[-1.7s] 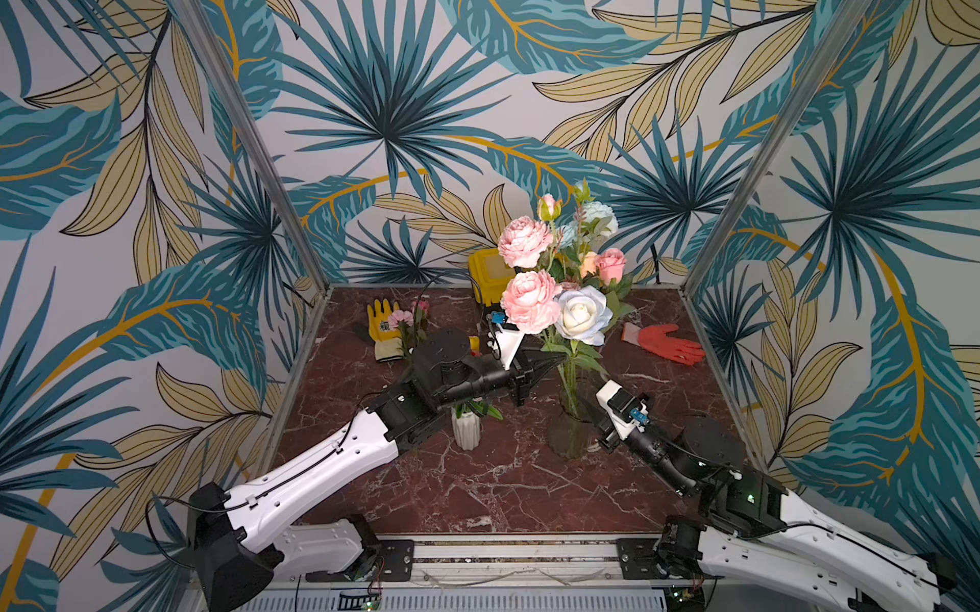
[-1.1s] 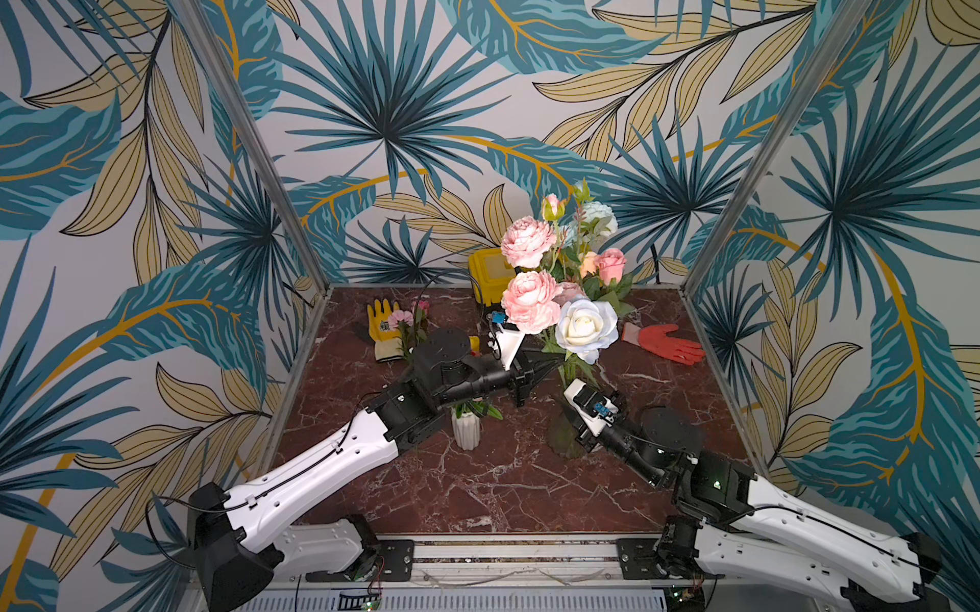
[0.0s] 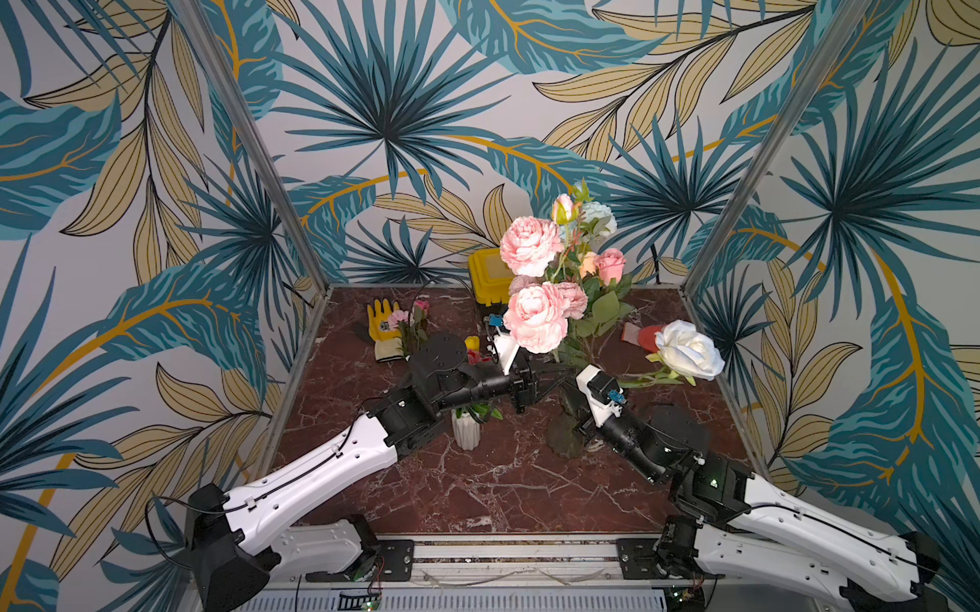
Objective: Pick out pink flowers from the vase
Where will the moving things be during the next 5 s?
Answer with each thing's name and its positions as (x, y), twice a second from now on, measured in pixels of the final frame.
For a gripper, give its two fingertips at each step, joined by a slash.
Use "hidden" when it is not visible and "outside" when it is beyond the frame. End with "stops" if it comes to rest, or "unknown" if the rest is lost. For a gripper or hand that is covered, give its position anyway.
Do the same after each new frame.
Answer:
pink peony stem with two large blooms: (542, 300) (537, 276) (490, 235) (410, 171) (404, 223) (420, 304) (435, 351) stops
white rose: (665, 367) (681, 356) (690, 368) (694, 375) stops
left gripper: (562, 370)/(562, 364) (558, 355)/(557, 349) (523, 316)/(520, 311) (458, 242)/(452, 239) (426, 274)/(420, 272) (431, 325)/(425, 322) (439, 348)/(433, 345) (439, 343)/(433, 340) (449, 343)/(429, 337) (426, 314)/(407, 308) (425, 352)/(407, 343)
right gripper: (557, 386)/(576, 375) (550, 378)/(569, 368) (545, 384)/(567, 369) (556, 389)/(576, 369) (554, 397)/(575, 378) (553, 399)/(574, 379) (553, 399)/(574, 379) (553, 399)/(574, 379) (559, 398)/(579, 378) (589, 381)/(607, 362) (574, 389)/(595, 376)

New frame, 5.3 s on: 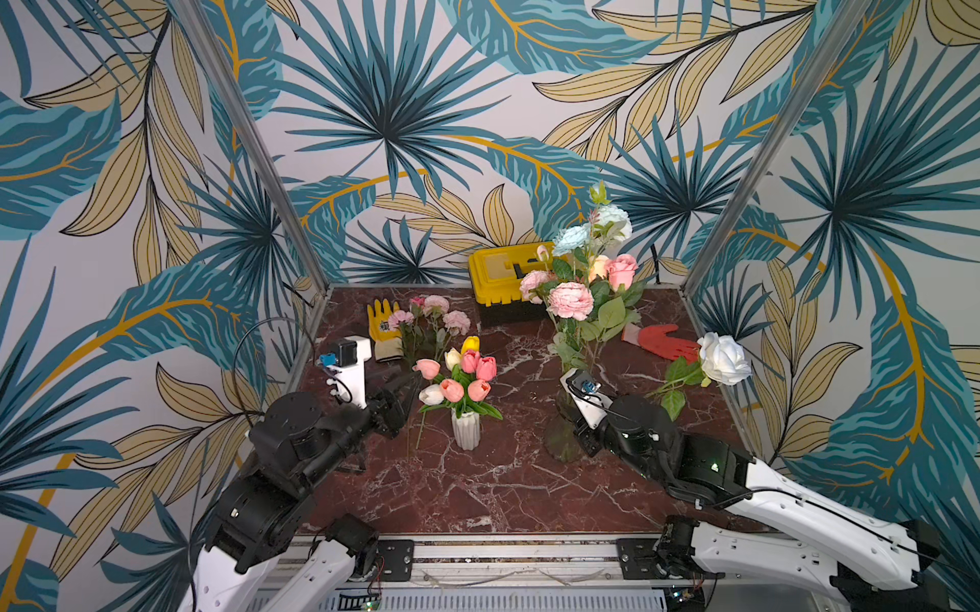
leafy forked pink peony stem: (567, 324) (567, 324) (567, 324) (561, 326) (560, 326) (560, 323) (560, 314) (554, 272) (548, 236) (551, 219) (548, 207)
white rose: (694, 375) (694, 375) (692, 370) (689, 360) (689, 359) (685, 355) (688, 360) stops
blue and peach flower stems: (591, 275) (591, 275) (591, 275) (584, 276) (575, 277) stops
left gripper: (427, 382)/(410, 370) (421, 399)/(399, 387) (418, 409)/(392, 398) (418, 409)/(392, 398) (418, 408)/(392, 398) (420, 407)/(394, 396) (430, 402)/(406, 389) (458, 381)/(446, 366) (519, 360)/(505, 347) (554, 363)/(544, 350) (557, 350)/(554, 344)
right gripper: (557, 399)/(579, 389) (556, 395)/(577, 386) (560, 388)/(574, 382) (563, 385)/(571, 381) (565, 384)/(571, 381) (567, 380)/(573, 376) (568, 372)/(573, 367) (562, 341)/(567, 337) (557, 315)/(562, 311) (551, 306)/(556, 301) (544, 304)/(556, 295)

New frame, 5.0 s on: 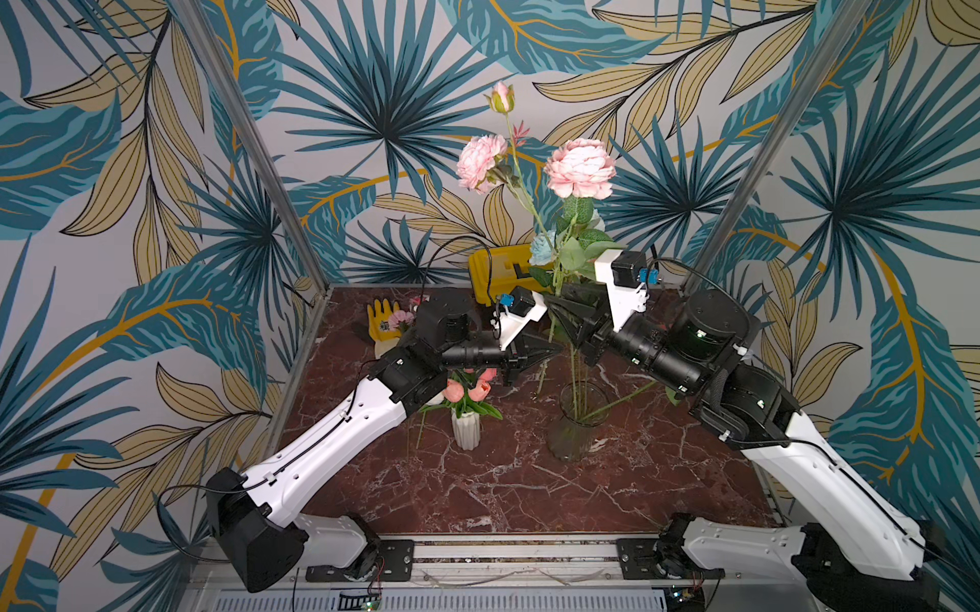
leafy forked pink peony stem: (548, 207) (478, 152) (425, 152) (397, 233) (411, 304) (415, 336) stops
left gripper: (557, 350)/(554, 344) (519, 282)/(514, 276) (478, 262)/(472, 257) (432, 315)/(426, 312) (430, 360)/(422, 356) (431, 379)/(418, 372) (433, 381)/(414, 373) (432, 387)/(411, 378) (432, 392)/(409, 384) (420, 398)/(399, 389) (418, 399)/(397, 390)
right gripper: (544, 304)/(556, 295) (557, 326)/(573, 306) (561, 343)/(579, 319) (550, 356)/(568, 335) (545, 360)/(564, 338) (546, 361)/(564, 340) (555, 361)/(573, 341) (572, 360)/(591, 344) (590, 360)/(608, 347) stops

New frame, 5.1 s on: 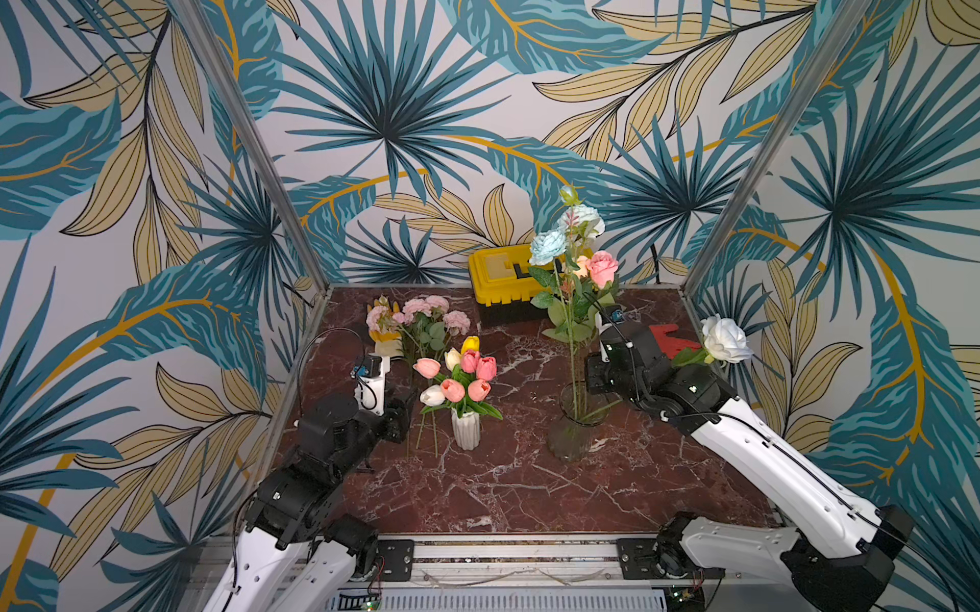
pink rose: (594, 317) (602, 315) (623, 302) (651, 264) (643, 244) (610, 242) (605, 243) (611, 246) (576, 220) (487, 157) (367, 160)
left gripper: (418, 399)/(397, 390) (418, 399)/(397, 390) (416, 397)/(394, 388) (415, 387)/(393, 376) (441, 382)/(424, 368) (504, 386)/(490, 372) (547, 381)/(537, 368) (565, 363)/(560, 356) (567, 343)/(565, 337) (525, 288)/(519, 283) (424, 262)/(418, 259)
right gripper: (585, 360)/(602, 352) (589, 360)/(597, 356) (602, 354)/(608, 351) (612, 324)/(618, 319) (592, 315)/(596, 310) (558, 311)/(561, 307) (553, 311)/(556, 306) (559, 312)/(562, 306) (564, 327)/(577, 308) (581, 332)/(599, 312) (572, 344)/(590, 325)

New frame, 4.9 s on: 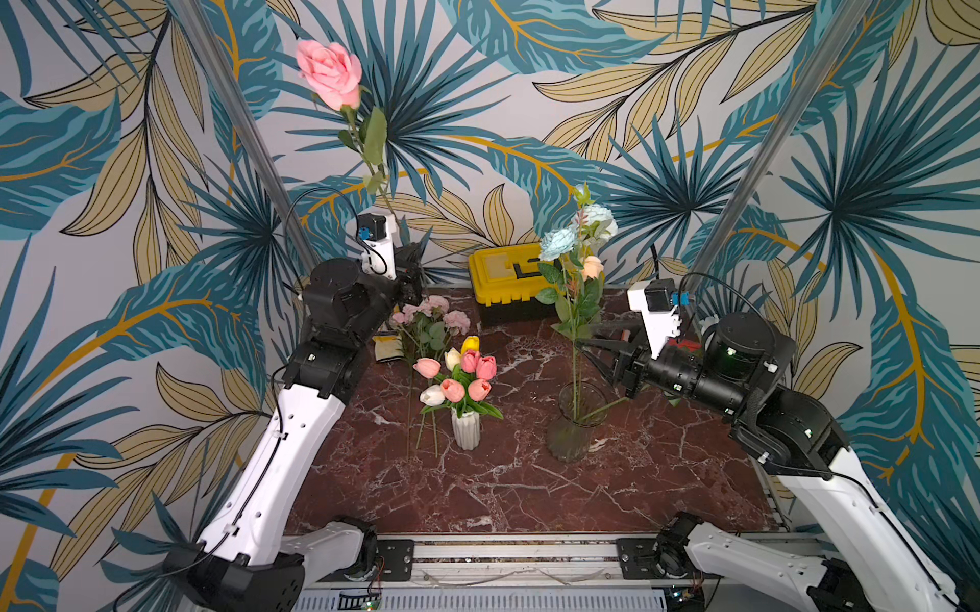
pink rose: (358, 135) (401, 263) (395, 303) (397, 331) (401, 336) stops
blue and peach flower stems: (577, 277) (577, 277) (577, 277) (577, 277) (577, 277) (577, 277) (577, 277) (577, 277) (575, 275) (575, 272) (609, 258)
clear glass vase: (573, 425) (573, 425) (573, 425) (573, 425) (573, 425) (573, 425) (573, 425) (573, 425) (573, 424) (573, 421) (578, 402)
left gripper: (426, 245)/(420, 242) (418, 332)/(412, 329) (413, 363)/(407, 360) (413, 381)/(405, 377) (409, 373)/(393, 367) (415, 380)/(395, 373) (425, 394)/(404, 386) stops
right gripper: (574, 341)/(593, 321) (563, 353)/(580, 338) (561, 355)/(578, 341) (561, 364)/(579, 350) (559, 392)/(579, 377) (554, 421)/(577, 406) (557, 442)/(584, 427) (561, 453)/(596, 438) (552, 445)/(594, 437) (551, 437)/(593, 433) (556, 417)/(597, 415)

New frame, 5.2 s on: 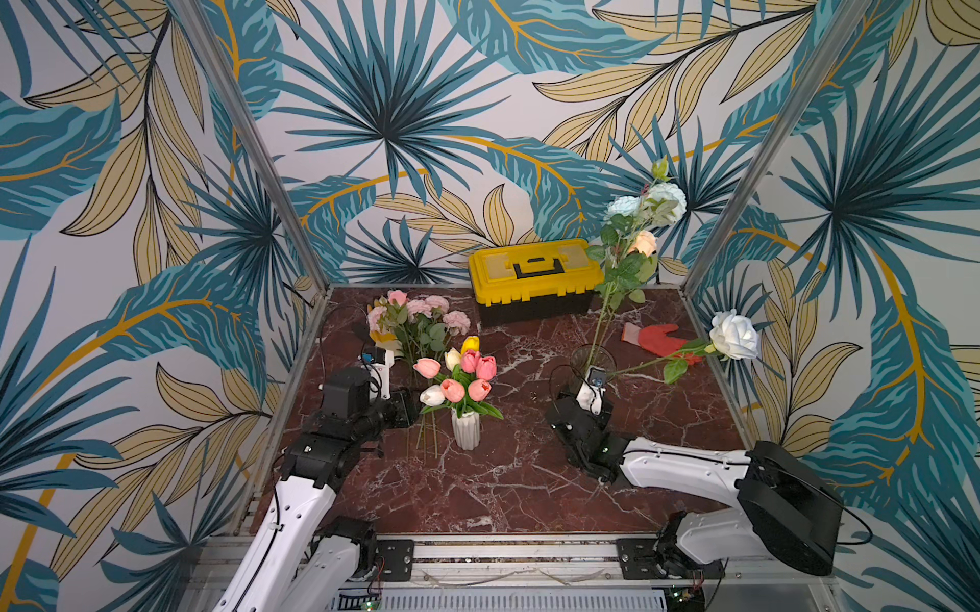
white rose: (704, 347) (701, 309) (697, 289) (692, 284) stops
blue and peach flower stems: (631, 249) (634, 226) (619, 216) (609, 217) (601, 219) stops
clear glass vase: (582, 390) (588, 359) stops
small white vase of tulips: (461, 392) (461, 392) (461, 392) (461, 392) (461, 392) (461, 392) (461, 392) (460, 390) (466, 388) (499, 378) (536, 366)
left gripper: (427, 398)/(406, 389) (427, 398)/(406, 389) (427, 398)/(406, 389) (428, 403)/(409, 393) (432, 412)/(416, 401) (444, 427)/(430, 415) (449, 424)/(435, 412) (450, 421)/(437, 409) (456, 413)/(442, 400) stops
right gripper: (559, 404)/(600, 402) (564, 371)/(605, 371) (562, 361)/(606, 363) (553, 377)/(589, 372) (543, 392)/(570, 381) (521, 411)/(545, 397) (492, 440)/(512, 424) (461, 437)/(483, 423) (462, 429)/(486, 419) (492, 420)/(516, 412) (528, 412)/(551, 404)

